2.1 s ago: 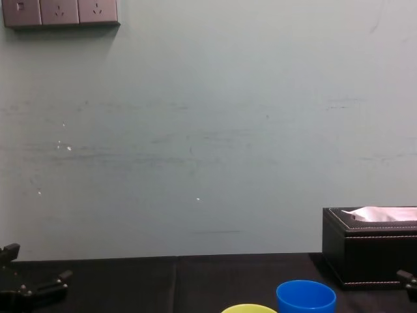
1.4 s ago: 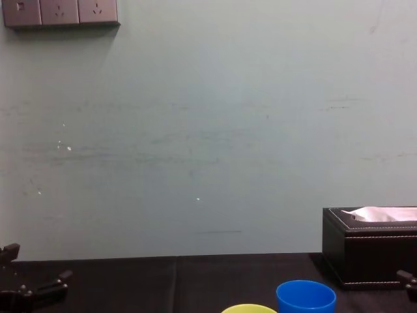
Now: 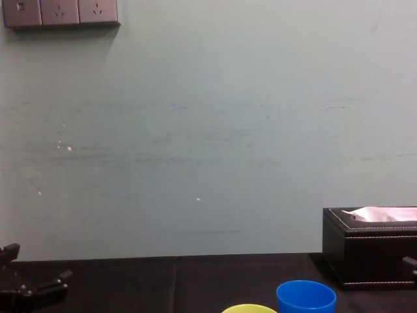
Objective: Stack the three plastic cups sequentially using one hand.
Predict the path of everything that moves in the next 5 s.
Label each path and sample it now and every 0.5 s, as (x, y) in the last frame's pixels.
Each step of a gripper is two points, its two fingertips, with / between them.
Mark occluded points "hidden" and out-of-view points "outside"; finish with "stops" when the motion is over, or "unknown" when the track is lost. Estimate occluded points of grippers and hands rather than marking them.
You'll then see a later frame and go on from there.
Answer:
purple plastic cup: hidden hidden hidden hidden (376, 312) (376, 312) (375, 312) (376, 312) (380, 310) (369, 294) (348, 268)

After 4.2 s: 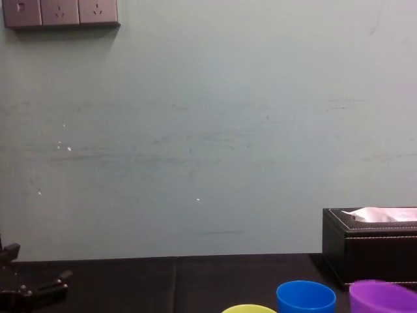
purple plastic cup: (382, 309) (360, 283) (339, 257) (320, 240) (313, 256) (311, 264) (309, 292) (307, 310) stops
right gripper: outside outside outside (295, 235)/(328, 221) (289, 252)/(322, 237) (286, 262)/(319, 246) (285, 266)/(322, 247) (284, 266)/(324, 246) (291, 255)/(330, 235) (293, 261)/(333, 235) (283, 291)/(324, 260)

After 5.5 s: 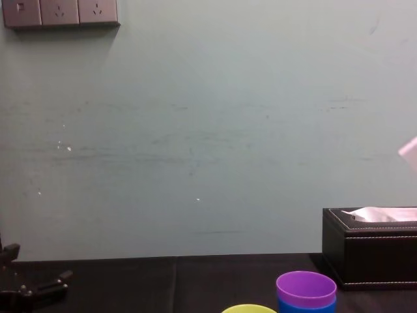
yellow-green plastic cup: (249, 310) (249, 310) (249, 310) (249, 310) (249, 310) (249, 310) (249, 310) (246, 311) (243, 310) (256, 294) (279, 269)

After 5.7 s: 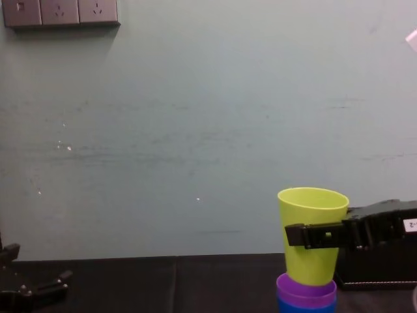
yellow-green plastic cup: (312, 234) (317, 237) (313, 239) (308, 246) (307, 257) (306, 265) (306, 270) (306, 301) stops
right gripper: (289, 235)/(323, 220) (294, 238)/(328, 222) (290, 240)/(325, 224) (286, 246)/(320, 231) (285, 259)/(318, 243) (284, 268)/(317, 251) (284, 267)/(318, 250) (284, 257)/(324, 238) (320, 232)/(362, 219) (362, 257)/(403, 252) (364, 268)/(404, 265)

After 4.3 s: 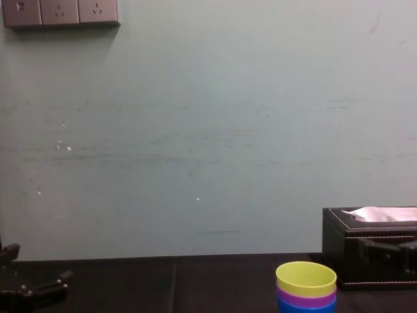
right gripper: (361, 249)/(402, 243) (364, 268)/(404, 265) stops

